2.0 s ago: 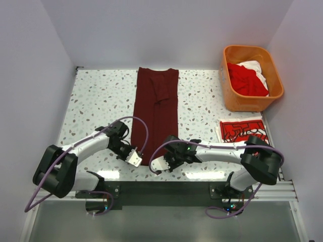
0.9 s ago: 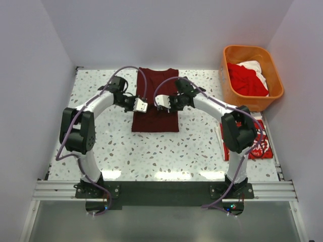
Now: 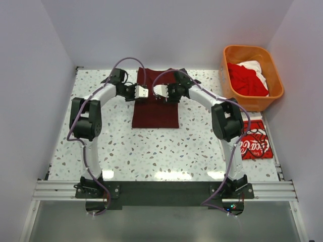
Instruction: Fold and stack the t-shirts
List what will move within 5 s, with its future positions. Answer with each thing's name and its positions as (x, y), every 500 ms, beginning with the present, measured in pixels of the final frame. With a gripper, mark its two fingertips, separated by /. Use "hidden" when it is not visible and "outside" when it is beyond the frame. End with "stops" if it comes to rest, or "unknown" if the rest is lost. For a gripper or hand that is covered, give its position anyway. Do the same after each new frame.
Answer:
dark red t-shirt: (156, 99) (156, 99) (156, 99) (156, 99) (157, 98) (157, 97) (159, 101) (163, 119) (162, 124) (162, 125) (162, 121)
robot's left gripper: (139, 94)/(139, 99) (132, 97)/(133, 103) (137, 122)/(137, 128) (137, 124)/(136, 131) (137, 125)/(136, 131) (137, 125)/(137, 125) (139, 115)/(139, 115) (141, 140)/(141, 140) (140, 125)/(140, 125) (141, 110)/(141, 110) (143, 102)/(143, 102)
robot's right gripper: (170, 100)/(169, 91) (172, 100)/(172, 96) (172, 135)/(171, 130) (174, 128)/(174, 123) (175, 131)/(174, 125) (176, 126)/(176, 126) (177, 112)/(177, 112) (187, 138)/(187, 138) (186, 127)/(186, 127) (183, 112)/(183, 112) (184, 105)/(184, 105)

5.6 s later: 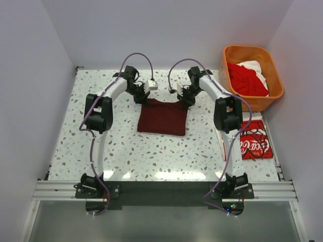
dark red t-shirt: (163, 118) (161, 137) (163, 143) (163, 143) (163, 143) (161, 145) (161, 146) (161, 146) (161, 144) (162, 143) (162, 142)
robot's left gripper: (148, 104)/(148, 104) (142, 123)/(142, 123) (153, 113)/(153, 120) (167, 120)/(166, 127) (168, 126)/(167, 130) (164, 132)/(164, 132) (164, 133)/(164, 133) (165, 130)/(165, 130) (166, 123)/(166, 123) (167, 121)/(167, 121) (165, 113)/(165, 119)
robot's right gripper: (184, 108)/(184, 108) (183, 126)/(183, 126) (186, 134)/(186, 134) (186, 134)/(186, 134) (186, 133)/(186, 133) (183, 115)/(183, 112) (169, 125)/(169, 124) (167, 134)/(167, 134) (166, 134)/(167, 134) (166, 134)/(167, 134) (168, 132)/(168, 132)

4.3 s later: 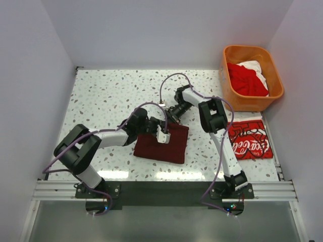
dark red t-shirt: (161, 143) (162, 142) (163, 139) (164, 134) (165, 133) (165, 133) (165, 133) (162, 129) (161, 124) (162, 120) (162, 120)
robot's left gripper: (167, 123)/(167, 123) (167, 117)/(167, 121) (156, 110)/(157, 117) (142, 108)/(144, 115) (149, 104)/(150, 110) (149, 110)/(150, 115) (150, 115)/(150, 115) (144, 110)/(144, 110) (140, 110)/(140, 110) (134, 101)/(139, 105) (151, 118)/(157, 123)
robot's right gripper: (166, 134)/(167, 134) (167, 133)/(168, 133) (169, 129)/(170, 128) (172, 115)/(174, 109) (187, 105)/(191, 99) (185, 115)/(187, 108) (188, 122)/(188, 120) (188, 117)/(188, 117) (185, 110)/(185, 110) (180, 106)/(186, 100) (165, 120)/(171, 113)

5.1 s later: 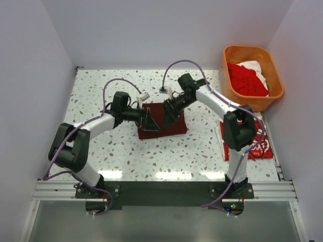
robot's left gripper: (154, 125)/(159, 128) (151, 135)/(155, 131) (144, 132)/(149, 129) (149, 101)/(156, 100) (139, 99)/(146, 96) (133, 88)/(143, 95) (175, 112)/(177, 128) (184, 124)/(183, 133) (184, 129)/(184, 129) (183, 127)/(183, 127) (180, 130)/(180, 130)
robot's right gripper: (164, 127)/(168, 121) (171, 134)/(176, 137) (181, 131)/(186, 134) (171, 100)/(178, 100) (170, 100)/(177, 101) (178, 87)/(189, 86) (194, 97)/(209, 95) (196, 109)/(210, 108) (191, 114)/(204, 115) (180, 117)/(190, 123) (173, 123)/(179, 129)

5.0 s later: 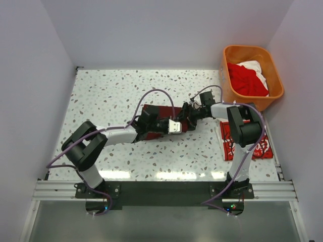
dark red t-shirt: (167, 122) (175, 128) (183, 135) (208, 136) (220, 132) (225, 129) (232, 131) (239, 135) (242, 139) stops
robot's left gripper: (180, 130)/(180, 130) (178, 129)/(178, 138) (159, 106)/(164, 123) (152, 107)/(157, 123) (153, 106)/(158, 122) (154, 106)/(159, 122) (154, 108)/(159, 123) (154, 108)/(159, 124) (154, 108)/(159, 123) (154, 109)/(159, 124) (141, 101)/(151, 111)
robot's right gripper: (173, 123)/(179, 129) (174, 130)/(175, 131) (191, 132)/(192, 132) (216, 132)/(216, 131) (226, 129)/(227, 129) (232, 128)/(233, 128) (242, 127)/(243, 127) (251, 129)/(252, 129) (257, 137)/(258, 136) (261, 133)/(276, 126) (250, 119)/(265, 112)

